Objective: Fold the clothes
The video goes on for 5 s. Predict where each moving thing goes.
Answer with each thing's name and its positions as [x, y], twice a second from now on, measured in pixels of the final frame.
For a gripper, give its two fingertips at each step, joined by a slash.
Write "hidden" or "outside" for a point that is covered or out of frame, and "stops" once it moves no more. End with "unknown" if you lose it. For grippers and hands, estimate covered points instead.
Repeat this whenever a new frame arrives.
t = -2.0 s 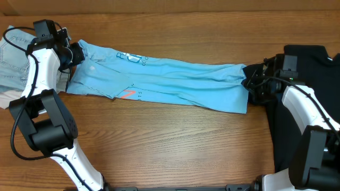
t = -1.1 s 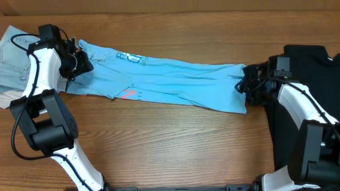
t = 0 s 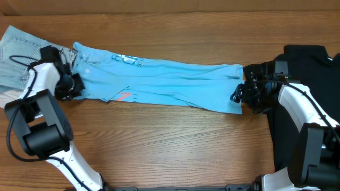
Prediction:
light blue t-shirt: [155, 82] [149, 83] [149, 83] [157, 83] [165, 83] [161, 83] [158, 83] stops
robot's left gripper: [79, 95]/[79, 95] [72, 100]/[81, 94] [63, 71]/[71, 65] [59, 59]/[67, 55] [56, 57]/[65, 52] [61, 55]/[70, 51] [61, 55]/[71, 51] stops
robot's right gripper: [231, 99]/[249, 107] [225, 90]/[239, 96] [221, 86]/[226, 89] [247, 84]/[247, 84] [239, 81]/[239, 81] [208, 80]/[220, 81] [228, 77]/[244, 82] [225, 92]/[229, 94] [222, 84]/[222, 85] [199, 65]/[202, 66] [211, 83]/[217, 86]

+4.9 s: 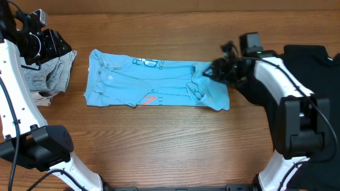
light blue t-shirt: [156, 83] [156, 83] [156, 83] [156, 83] [161, 83] [180, 85] [171, 85] [163, 84] stops
robot's right gripper: [203, 74]/[210, 78] [197, 99]/[200, 100] [224, 73]/[236, 78] [219, 88]/[230, 92] [218, 94]/[218, 94] [243, 79]/[243, 80] [218, 79]/[218, 79] [191, 77]/[192, 77] [186, 87]/[187, 87] [187, 90]/[190, 89] [189, 77]/[192, 76]

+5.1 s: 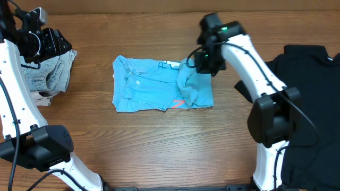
light blue t-shirt: [163, 84] [161, 84] [161, 84] [161, 84] [161, 84] [161, 84] [162, 85] [156, 86] [132, 86] stops
robot's left gripper: [58, 52]/[72, 46] [57, 51]/[71, 45] [57, 51]/[72, 45] [92, 78]/[113, 73] [109, 88]/[129, 89] [115, 82]/[133, 80] [124, 81]/[134, 79] [132, 86]/[132, 86] [100, 58]/[100, 58] [140, 84]/[140, 84] [124, 89]/[137, 90]
robot's right gripper: [199, 73]/[200, 73] [180, 111]/[180, 111] [197, 75]/[197, 75] [176, 90]/[177, 90] [178, 93]/[179, 93] [178, 93]/[179, 93] [178, 94]/[179, 94] [181, 98]/[181, 98] [200, 82]/[200, 82] [212, 81]/[212, 81] [212, 80]/[212, 80]

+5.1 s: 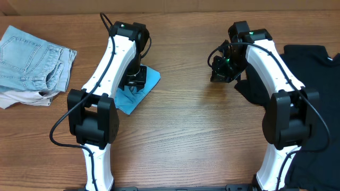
light blue t-shirt: [132, 86] [128, 84] [128, 84] [126, 85] [125, 87] [124, 87] [124, 87] [124, 87] [129, 91] [124, 100] [123, 100]
robot's left gripper: [124, 90]/[137, 91] [105, 79]/[122, 79] [113, 88]/[120, 88] [114, 107]/[114, 107] [94, 97]/[109, 94] [96, 92]/[110, 89] [100, 82]/[113, 79] [94, 65]/[99, 64] [132, 81]/[135, 81] [116, 93]/[117, 93] [101, 77]/[105, 77]
robot's right gripper: [212, 80]/[212, 81] [211, 81]/[212, 81] [192, 80]/[195, 80] [176, 80]/[181, 80] [157, 79]/[163, 77] [139, 90]/[144, 86] [159, 109]/[165, 108] [176, 93]/[183, 93] [177, 86]/[185, 85] [179, 87]/[187, 86] [172, 87]/[181, 86]

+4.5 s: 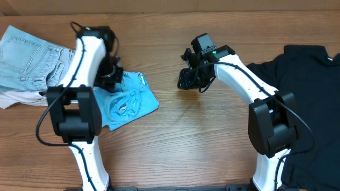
light blue t-shirt: [123, 100] [123, 100] [123, 100] [123, 100] [124, 101] [140, 104] [161, 109] stops
robot's left gripper: [114, 92]/[114, 93] [103, 74]/[106, 74] [126, 81]/[127, 81] [99, 91]/[99, 91] [87, 74]/[89, 74] [113, 101]/[113, 101] [132, 104]/[132, 104] [151, 86]/[151, 86] [154, 125]/[154, 125] [143, 123]/[143, 123] [130, 117]/[130, 117]
robot's right gripper: [179, 87]/[187, 86] [172, 87]/[180, 86] [170, 90]/[178, 89] [170, 90]/[178, 89] [171, 92]/[180, 91] [176, 91]/[185, 91] [190, 93]/[199, 93] [193, 89]/[204, 91] [202, 85]/[213, 88] [191, 90]/[202, 92] [165, 105]/[176, 103]

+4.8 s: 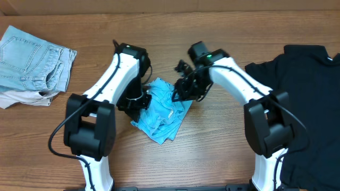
light blue t-shirt: [161, 109] [164, 109] [167, 108] [168, 108] [167, 108] [166, 108] [165, 108] [164, 108] [164, 108] [159, 111] [154, 114]
robot's left gripper: [137, 122]/[137, 122] [127, 95]/[130, 95] [134, 94]/[139, 94] [144, 100]/[149, 101] [133, 107]/[145, 108] [141, 117]/[141, 117] [140, 117]/[140, 117] [140, 117]/[140, 117] [140, 117]/[140, 117] [138, 118]/[138, 118] [125, 119]/[127, 118]
robot's right gripper: [174, 101]/[181, 100] [171, 108]/[173, 108] [186, 91]/[188, 91] [196, 88]/[206, 88] [198, 94]/[206, 94] [183, 105]/[195, 105] [178, 115]/[187, 116] [177, 112]/[184, 114] [173, 115]/[177, 115] [186, 128]/[187, 128] [187, 123]/[193, 124]

